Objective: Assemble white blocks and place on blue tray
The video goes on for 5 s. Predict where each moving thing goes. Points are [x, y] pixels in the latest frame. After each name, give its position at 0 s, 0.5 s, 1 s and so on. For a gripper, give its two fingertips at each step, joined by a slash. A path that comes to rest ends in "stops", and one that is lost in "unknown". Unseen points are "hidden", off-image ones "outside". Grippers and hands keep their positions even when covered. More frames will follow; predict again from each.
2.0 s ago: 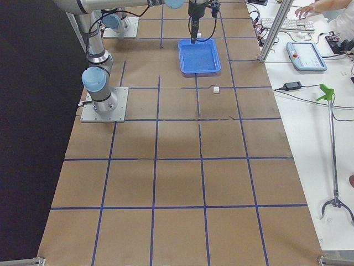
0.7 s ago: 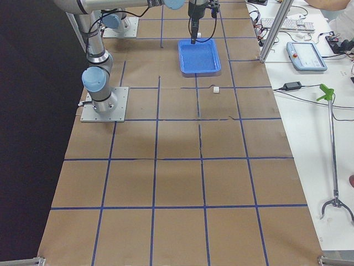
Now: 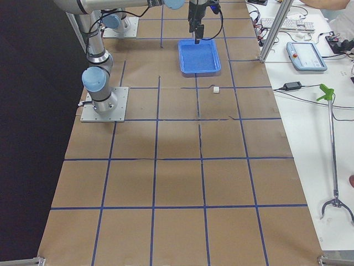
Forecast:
robot's left gripper: outside outside [193, 2]/[194, 10] [196, 13]/[196, 20] [198, 22]/[198, 29] [197, 28]/[197, 35] [198, 30]/[198, 37] [198, 33]/[198, 38] [200, 32]/[199, 35] [201, 31]/[199, 34] [199, 39]/[195, 41]
robot's right gripper: [191, 33]/[197, 44] [192, 38]/[204, 46] [201, 48]/[218, 51] [213, 57]/[229, 58] [210, 72]/[226, 73] [208, 82]/[222, 84] [208, 90]/[222, 90] [209, 90]/[223, 90] [208, 90]/[221, 91] [209, 90]/[219, 90] [211, 90]/[217, 90]

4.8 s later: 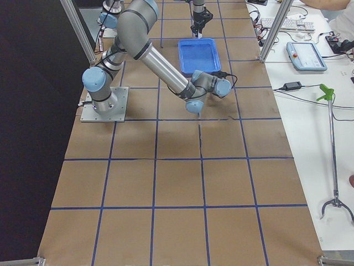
small white block: [199, 35] [198, 43] [197, 48] hidden hidden hidden hidden hidden hidden hidden hidden
robot's left gripper: [200, 35]/[197, 37] [199, 43]/[195, 44] [201, 50]/[196, 51] [200, 54]/[196, 54] [203, 53]/[192, 54] [202, 39]/[189, 40] [194, 14]/[182, 14] outside/[177, 3] outside outside outside
robot's right gripper: [210, 90]/[218, 90] [212, 89]/[218, 90] [217, 85]/[222, 85] [211, 75]/[217, 75] [201, 69]/[207, 69] [199, 68]/[205, 68] [196, 60]/[202, 60] stops

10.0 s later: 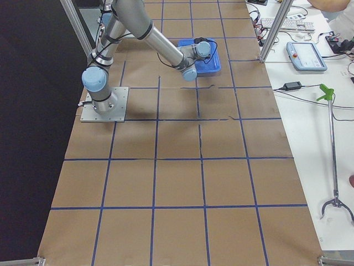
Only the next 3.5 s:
robot's right gripper: [192, 58]/[203, 59] [193, 57]/[206, 58] [197, 54]/[210, 55] [197, 49]/[210, 55] [192, 46]/[202, 55] [188, 42]/[191, 53] [187, 34]/[187, 44] [189, 32]/[189, 42]

